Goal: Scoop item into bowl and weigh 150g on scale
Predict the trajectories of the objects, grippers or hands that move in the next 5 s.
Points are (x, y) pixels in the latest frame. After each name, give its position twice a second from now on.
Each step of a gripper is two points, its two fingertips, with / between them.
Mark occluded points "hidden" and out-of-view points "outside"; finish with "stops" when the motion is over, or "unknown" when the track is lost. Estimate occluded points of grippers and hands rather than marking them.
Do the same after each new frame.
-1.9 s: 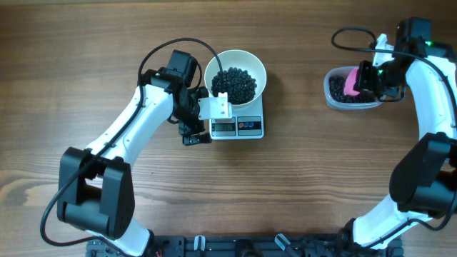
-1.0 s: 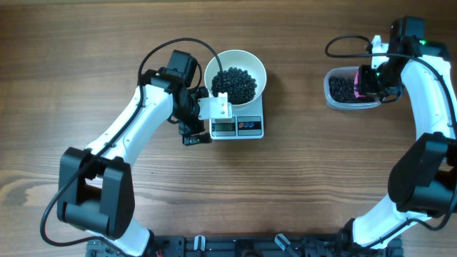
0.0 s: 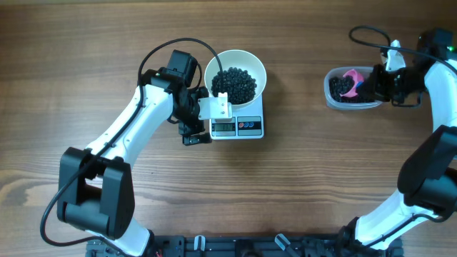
pink scoop with blue handle: (356, 84) (356, 73) (285, 43) (262, 54) (254, 56) (256, 51) (257, 46) (257, 44) stops
robot's right gripper: (357, 90)/(357, 91) (367, 88)/(367, 88) (300, 54)/(300, 55) (266, 60)/(266, 60) (263, 64)/(264, 63) (269, 61)/(269, 61) (268, 56)/(268, 56) (266, 55)/(266, 55) stops

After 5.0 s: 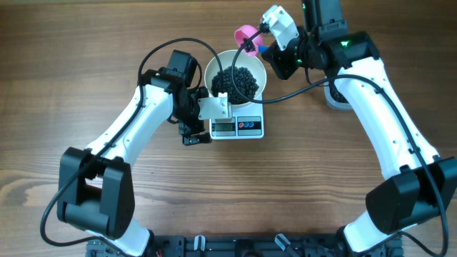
pink scoop with blue handle: (254, 44) (255, 44) (255, 43) (253, 43) (253, 43) (253, 41) (311, 38) (360, 69) (355, 85) (353, 96) (353, 96)
robot's right gripper: (264, 55)/(264, 54) (265, 55)/(265, 54) (264, 54)/(265, 54) (263, 55)/(263, 54) (263, 55)/(263, 54) (263, 53)/(263, 53) (321, 51)/(321, 51) (363, 80)/(364, 80) (342, 92)/(358, 106) (383, 55)/(394, 80) (306, 74)/(317, 101)

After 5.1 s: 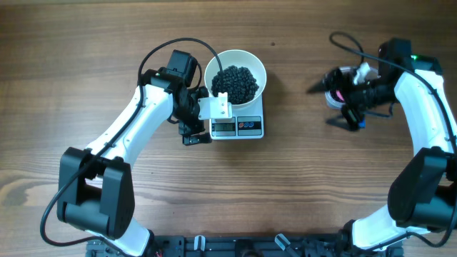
robot's right gripper: (309, 93)/(326, 121) (345, 76)/(372, 97) (327, 100)/(354, 121) (354, 71)/(384, 89) (330, 63)/(360, 61) (330, 63)/(360, 61) (330, 63)/(360, 61) (332, 63)/(362, 61) (348, 50)/(387, 43) (364, 28)/(416, 27) (351, 114)/(402, 105)

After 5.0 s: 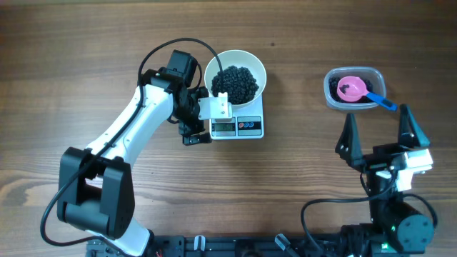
robot's left gripper: (209, 109)/(210, 141) (209, 109)/(210, 141) (209, 109)/(210, 141) (209, 109)/(210, 141) (209, 109)/(210, 141) (209, 109)/(210, 141) (209, 109)/(210, 141) (209, 109)/(210, 141) (209, 109)/(210, 141) (211, 83)/(226, 112) (174, 24)/(212, 26)
robot's right gripper: (351, 114)/(402, 105) (342, 129)/(389, 121) (324, 134)/(362, 129) stops

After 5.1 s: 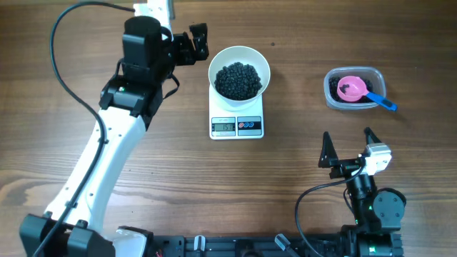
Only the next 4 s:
robot's left gripper: (168, 29)/(205, 26) (155, 61)/(176, 31) (130, 86)/(154, 54) (102, 90)/(130, 64) (82, 137)/(96, 118) (97, 138)/(123, 125) (120, 139)/(152, 132) (114, 141)/(145, 131) (114, 141)/(145, 131)

